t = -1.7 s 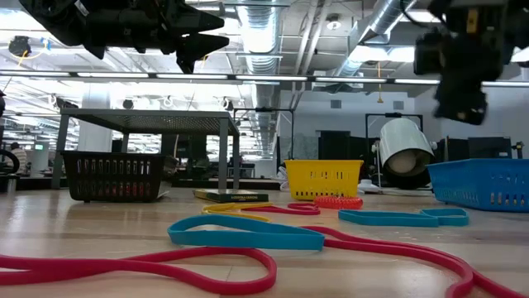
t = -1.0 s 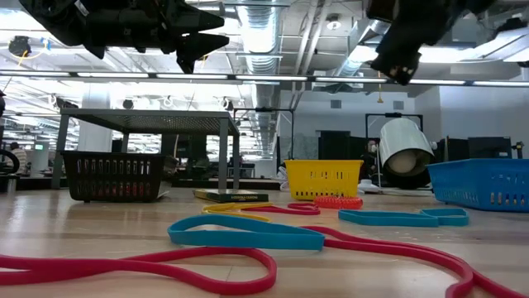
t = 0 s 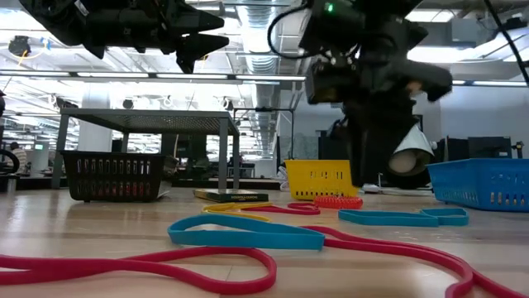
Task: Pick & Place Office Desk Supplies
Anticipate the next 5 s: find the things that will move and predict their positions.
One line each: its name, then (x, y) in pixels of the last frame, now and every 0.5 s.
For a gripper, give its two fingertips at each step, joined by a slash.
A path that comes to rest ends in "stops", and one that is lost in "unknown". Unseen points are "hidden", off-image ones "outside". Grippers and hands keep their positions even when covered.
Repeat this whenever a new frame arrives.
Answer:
red spiral hair tie: (338, 203) (336, 202) (335, 202) (334, 202) (334, 202) (333, 202) (329, 201) (338, 202) (341, 148) (361, 91) (415, 88)
robot's right gripper: (366, 185)/(358, 187) (345, 182)/(337, 184) (344, 181)/(337, 183) (340, 179)/(327, 183) (345, 191)/(333, 192) (346, 219)/(334, 216) (343, 219)/(338, 218) (342, 213)/(341, 213) (340, 130)/(340, 130) (366, 84)/(366, 84) (413, 75)/(413, 75)

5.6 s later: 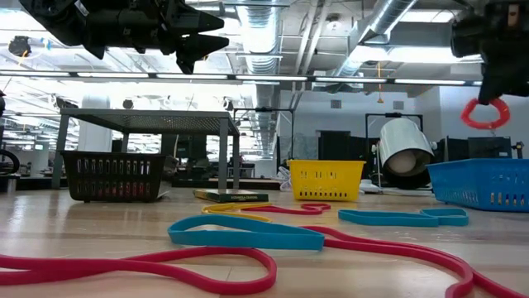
red spiral hair tie: (485, 113) (494, 130) (504, 147) (505, 154) (503, 161) (502, 172) (501, 182) stops
robot's left gripper: (229, 40)/(224, 25) (228, 43)/(224, 27) (228, 44)/(224, 28) (228, 44)/(224, 28) (228, 44)/(224, 28) (230, 49)/(227, 31) (233, 103)/(235, 90) (229, 121)/(231, 111) (232, 109)/(229, 98) (234, 160)/(229, 161) (239, 170)/(237, 171)
robot's right gripper: (480, 103)/(480, 103) (496, 123)/(496, 123) (507, 139)/(507, 139) (503, 147)/(503, 147) (501, 144)/(499, 149) (492, 144)/(491, 149) (490, 144)/(488, 147) (495, 143)/(491, 146) (406, 85)/(403, 96) (398, 86)/(397, 93) (406, 83)/(403, 91)

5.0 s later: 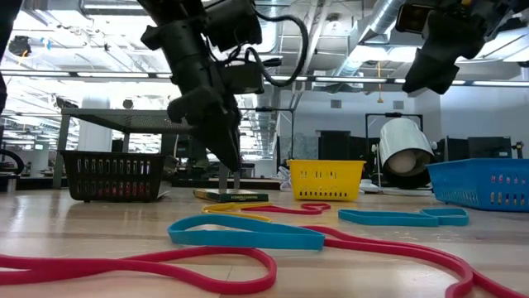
robot's left gripper: (239, 170)/(237, 171) (237, 178)/(236, 178) (230, 192)/(230, 192) (227, 195)/(226, 195) (234, 187)/(234, 187) (228, 153)/(225, 153) (208, 166)/(207, 163) (209, 181)/(209, 180) (210, 182)/(210, 181) (210, 184)/(211, 182) (207, 196)/(208, 194)
robot's right gripper: (406, 83)/(403, 91) (406, 84)/(404, 92) (407, 83)/(404, 91) (407, 82)/(405, 90) (408, 82)/(405, 90) (411, 81)/(408, 89) (427, 75)/(421, 84) (428, 73)/(422, 82) (428, 73)/(422, 82) (431, 71)/(425, 81) (432, 66)/(425, 76)

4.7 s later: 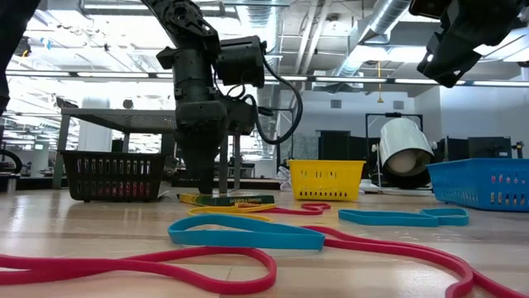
Crayola crayon box: (226, 199) (223, 200) (217, 199) (206, 197) (232, 158) (236, 134) (254, 124) (280, 122) (306, 121) (310, 129) (307, 133)
robot's left gripper: (206, 197)/(206, 195) (206, 196)/(207, 194) (204, 195)/(204, 195) (203, 187)/(203, 187) (220, 122)/(220, 122) (222, 111)/(222, 111) (242, 62)/(242, 62) (267, 58)/(267, 58) (290, 82)/(290, 82) (296, 104)/(296, 104) (292, 107)/(292, 107)
robot's right gripper: (432, 67)/(426, 77) (432, 66)/(425, 76) (432, 66)/(425, 76) (432, 67)/(425, 77) (433, 68)/(426, 78) (432, 67)/(425, 77) (432, 67)/(425, 77) (427, 66)/(421, 76) (420, 69)/(415, 78) stops

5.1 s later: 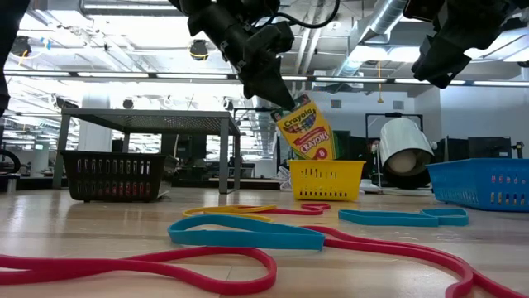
Crayola crayon box: (307, 133) (311, 144) (308, 151) (312, 163) (321, 180) stops
robot's left gripper: (292, 107)/(292, 107) (298, 118)/(298, 118) (300, 116)/(301, 116) (300, 116)/(302, 115) (294, 117)/(296, 114) (214, 50)/(207, 37) (100, 21)/outside outside outside outside outside
robot's right gripper: (422, 70)/(416, 79) (422, 70)/(417, 79) (420, 66)/(415, 76) (420, 66)/(415, 76) (420, 66)/(415, 76) (421, 68)/(415, 77) (397, 22)/(392, 35) outside/(395, 4) outside/(413, 16) outside/(421, 11) outside/(418, 13)

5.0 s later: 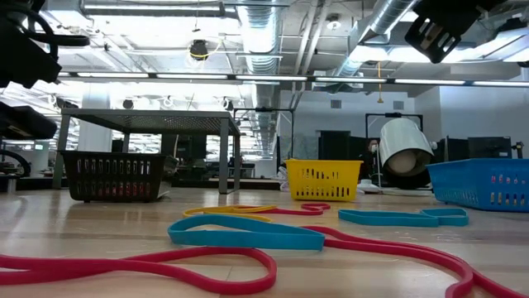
robot's left gripper: outside outside outside outside outside outside outside (3, 77)/(3, 77) outside outside outside
robot's right gripper: outside/(418, 13) outside/(420, 12) outside/(420, 12) outside/(419, 12) outside/(402, 3) outside outside/(307, 25) outside/(315, 8) outside/(322, 1) outside outside

